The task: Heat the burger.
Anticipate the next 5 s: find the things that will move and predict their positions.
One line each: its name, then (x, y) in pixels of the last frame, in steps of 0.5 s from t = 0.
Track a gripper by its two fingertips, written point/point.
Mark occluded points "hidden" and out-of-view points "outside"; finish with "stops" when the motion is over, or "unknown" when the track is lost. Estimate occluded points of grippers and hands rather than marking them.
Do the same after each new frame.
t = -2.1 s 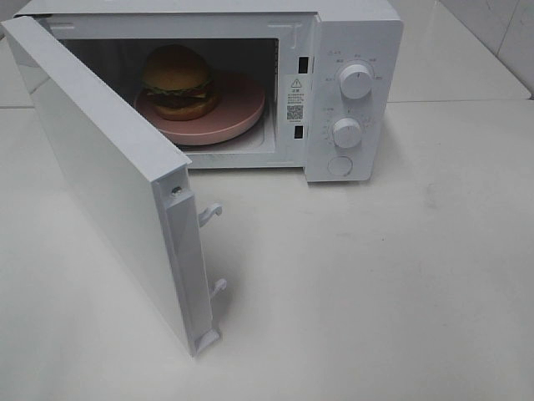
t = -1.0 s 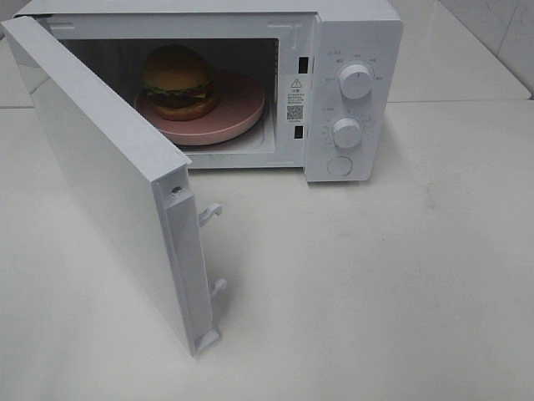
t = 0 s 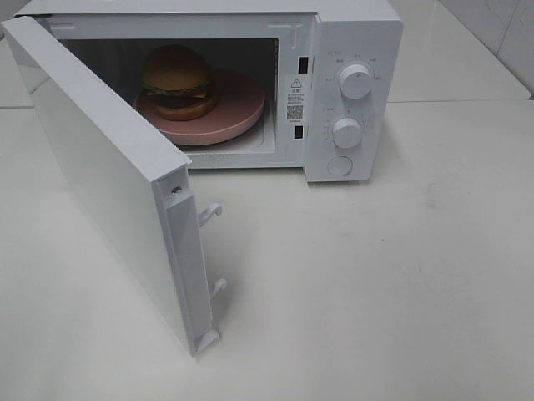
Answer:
white microwave door: (113, 174) (113, 174) (113, 174) (113, 174) (113, 174) (113, 174) (113, 174) (113, 174) (121, 170) (139, 162) (167, 134)
left gripper: outside outside outside outside outside outside outside outside (40, 123)/(45, 134) (103, 139)/(107, 149) (149, 115)/(154, 124)

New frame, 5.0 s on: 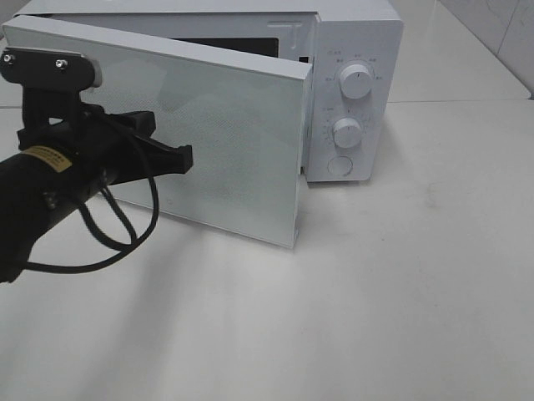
white microwave door: (167, 134) (174, 121) (175, 111) (175, 105) stops
left gripper: (149, 115)/(154, 124) (188, 99)/(194, 104) (213, 87)/(221, 91) (237, 82)/(246, 86) (241, 87)/(249, 90) (253, 117)/(260, 121) (240, 159)/(245, 167) (203, 188)/(204, 200) outside outside outside

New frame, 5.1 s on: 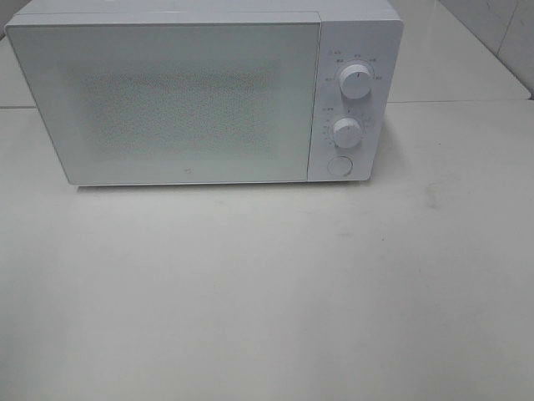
right gripper: outside outside outside outside outside outside outside (506, 118)/(510, 103) (472, 112)/(477, 98) (441, 122)/(446, 111) (408, 144)/(425, 137)

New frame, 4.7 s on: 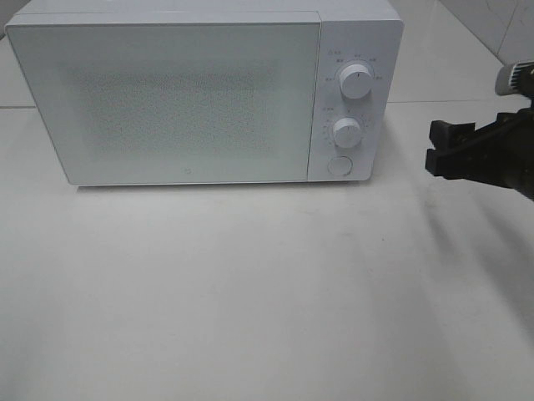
right gripper: (431, 134)/(437, 124) (388, 153)/(415, 148) (348, 160)/(393, 159) (324, 147)/(376, 147) (316, 133)/(370, 133) (320, 129)/(371, 130) (318, 132)/(369, 132) (320, 132)/(366, 133) (327, 130)/(363, 131) (331, 129)/(361, 130) (332, 127)/(361, 133)

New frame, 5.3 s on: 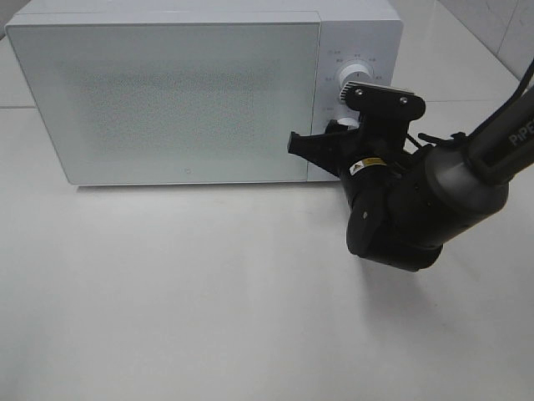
right gripper: (333, 126)/(360, 134) (338, 121)/(355, 143) (345, 118)/(348, 147) (353, 119)/(339, 145) (353, 119)/(339, 145) (350, 122)/(341, 158) (348, 125)/(343, 171) (337, 135)/(345, 188) (319, 180)/(336, 202) (326, 223)/(328, 206) (376, 228)/(371, 211)

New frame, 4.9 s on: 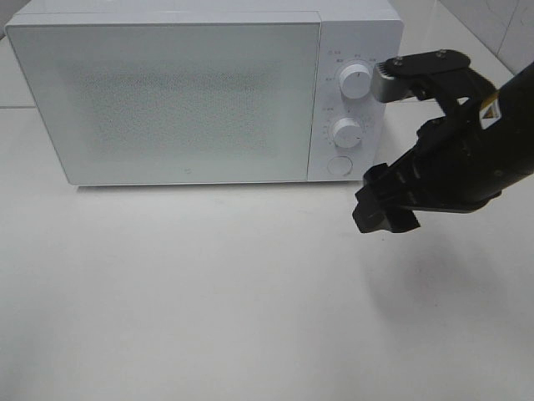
right gripper: (360, 227)/(357, 211) (436, 229)/(427, 209) (532, 253)/(526, 237) outside outside outside outside outside (491, 115)/(493, 99) (472, 115)/(475, 99) (458, 127)/(462, 113)

